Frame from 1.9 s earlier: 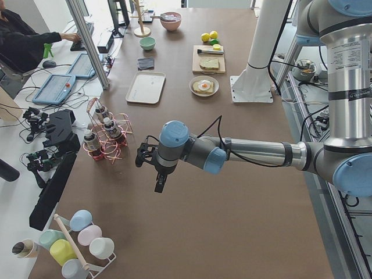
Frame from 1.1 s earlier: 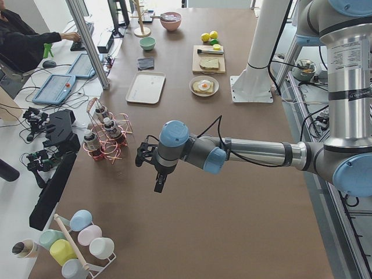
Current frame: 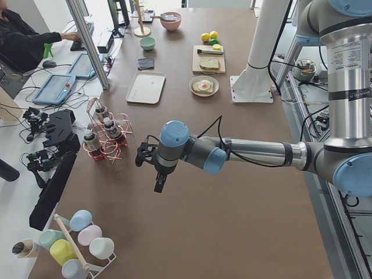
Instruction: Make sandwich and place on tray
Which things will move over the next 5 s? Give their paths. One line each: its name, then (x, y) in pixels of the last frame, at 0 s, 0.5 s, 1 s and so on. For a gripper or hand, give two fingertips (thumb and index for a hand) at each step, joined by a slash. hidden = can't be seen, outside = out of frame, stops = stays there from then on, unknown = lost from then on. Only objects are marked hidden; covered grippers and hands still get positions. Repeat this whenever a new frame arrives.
robot's left gripper: (158, 189)/(164, 170) (158, 189)/(164, 170) (158, 189)/(164, 170) (159, 189)/(164, 170) (159, 189)/(164, 169) (158, 188)/(164, 169) (158, 187)/(163, 167) (154, 177)/(159, 159) (155, 155)/(159, 137) (158, 143)/(162, 126) (162, 137)/(164, 121)
robot's right gripper: (183, 8)/(183, 4) (183, 8)/(182, 4) (182, 8)/(182, 3) (182, 8)/(182, 3) (182, 8)/(182, 3) (183, 8)/(182, 4) (182, 8)/(181, 3) (180, 11)/(179, 7) (178, 19)/(178, 16) (183, 31)/(182, 28) (193, 45)/(192, 41)

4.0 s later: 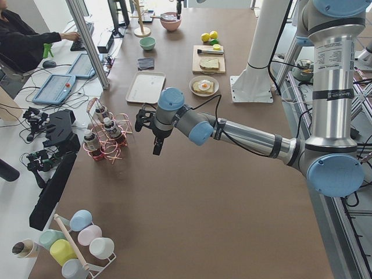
plain bread slice: (209, 64) (209, 64) (209, 64) (209, 64) (209, 64) (209, 64) (209, 64) (208, 63) (206, 61) (205, 67) (204, 75)
robot's left gripper: (156, 153)/(159, 136) (159, 142)/(162, 126) (162, 136)/(164, 121) stops
robot's right gripper: (179, 20)/(178, 17) (184, 32)/(183, 29) (194, 46)/(193, 42) (204, 56)/(203, 52) (209, 59)/(208, 55) (210, 62)/(208, 58) (209, 62)/(208, 60) (207, 59)/(207, 59) (206, 57)/(206, 57) (203, 64)/(203, 64) (204, 73)/(204, 73)

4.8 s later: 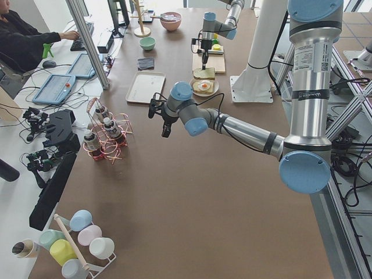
plain bread slice: (204, 73) (204, 77) (204, 81) stops
robot's left gripper: (163, 136)/(165, 120) (163, 136)/(165, 121) (163, 138)/(165, 122) (161, 136)/(164, 121) (161, 130)/(163, 115) (170, 115)/(170, 101) (183, 109)/(182, 95) (194, 102)/(194, 90) (198, 97)/(198, 89) (201, 98)/(201, 91) (203, 97)/(204, 92)
robot's right gripper: (203, 71)/(203, 70) (204, 77)/(204, 77) (203, 80)/(203, 80) (199, 76)/(198, 74) (187, 60)/(187, 59) (180, 43)/(181, 41) (179, 36)/(181, 35) (179, 34)/(181, 33) stops

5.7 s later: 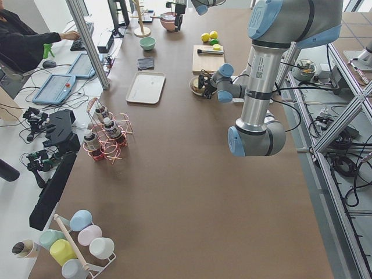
plain bread slice: (204, 84) (200, 81) (188, 76) (170, 72) (157, 74) (151, 78) (144, 82) (142, 84) stops
round white plate: (204, 86) (200, 83) (188, 78) (170, 74) (158, 76) (151, 80) (144, 83) (143, 87) stops
bread slice with fried egg: (203, 87) (200, 84) (188, 79) (170, 75) (158, 77) (151, 81) (144, 85) stops
robot's left gripper: (203, 98)/(203, 95) (201, 94)/(201, 94) (190, 91)/(190, 90) (175, 86)/(175, 86) (156, 87)/(156, 86) (150, 92)/(150, 92) (149, 95)/(149, 95) (147, 97)/(146, 94) (145, 99)/(140, 88) (152, 99)/(148, 87) (162, 101)/(158, 88)
robot's right gripper: (176, 33)/(179, 31) (177, 33)/(179, 31) (177, 33)/(179, 31) (177, 33)/(179, 31) (177, 33)/(179, 31) (177, 33)/(180, 31) (177, 33)/(180, 32) (177, 33)/(179, 32) (177, 34)/(179, 32) (175, 30)/(177, 29) (173, 20)/(175, 16)

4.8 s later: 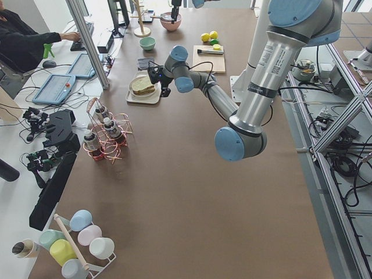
person's hand: (77, 36)/(81, 38) (77, 36)/(81, 38) (77, 36)/(81, 38) (77, 36)/(81, 38) (77, 37)/(81, 39) (77, 36)/(81, 38) (77, 36)/(81, 37) (75, 32)/(78, 32) stops
robot's left gripper: (160, 97)/(156, 84) (156, 114)/(155, 100) (138, 147)/(143, 132) (142, 173)/(147, 153) (152, 187)/(156, 166) (158, 194)/(161, 173) stops
robot's right gripper: (173, 25)/(175, 23) (175, 10)/(175, 4) (179, 0)/outside (183, 1)/outside (187, 3)/outside stops

